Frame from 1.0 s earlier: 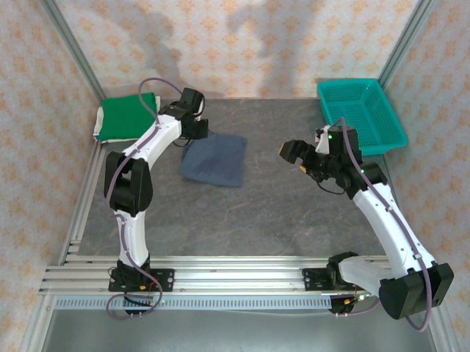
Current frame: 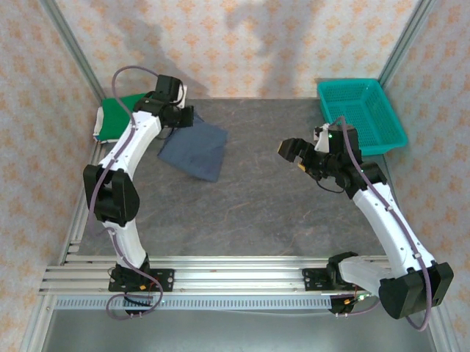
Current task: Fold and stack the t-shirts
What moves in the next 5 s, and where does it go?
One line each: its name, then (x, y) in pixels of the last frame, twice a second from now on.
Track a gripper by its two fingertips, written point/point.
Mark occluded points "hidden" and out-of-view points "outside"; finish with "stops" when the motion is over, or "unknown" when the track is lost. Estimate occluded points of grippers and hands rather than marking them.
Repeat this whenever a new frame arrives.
folded dark blue t-shirt: (194, 147) (177, 124) (157, 105) (133, 101) (132, 107) (130, 112) (128, 116) stops
robot's left gripper: (187, 119)/(187, 119) (168, 92)/(168, 92) (147, 78)/(147, 78) (123, 71)/(123, 71) (122, 81)/(122, 81) (105, 87)/(107, 86) (108, 91)/(121, 75) (139, 83)/(161, 73) (121, 172)/(147, 162) (128, 177)/(153, 169) (137, 169)/(163, 165)
robot's right gripper: (280, 150)/(298, 163) (278, 150)/(296, 163) (275, 146)/(293, 160) (272, 146)/(290, 159) (269, 147)/(287, 161) (263, 141)/(282, 156) (251, 144)/(270, 157) (294, 143)/(317, 155) (324, 166)/(348, 177) (324, 166)/(348, 175) (322, 165)/(346, 173)

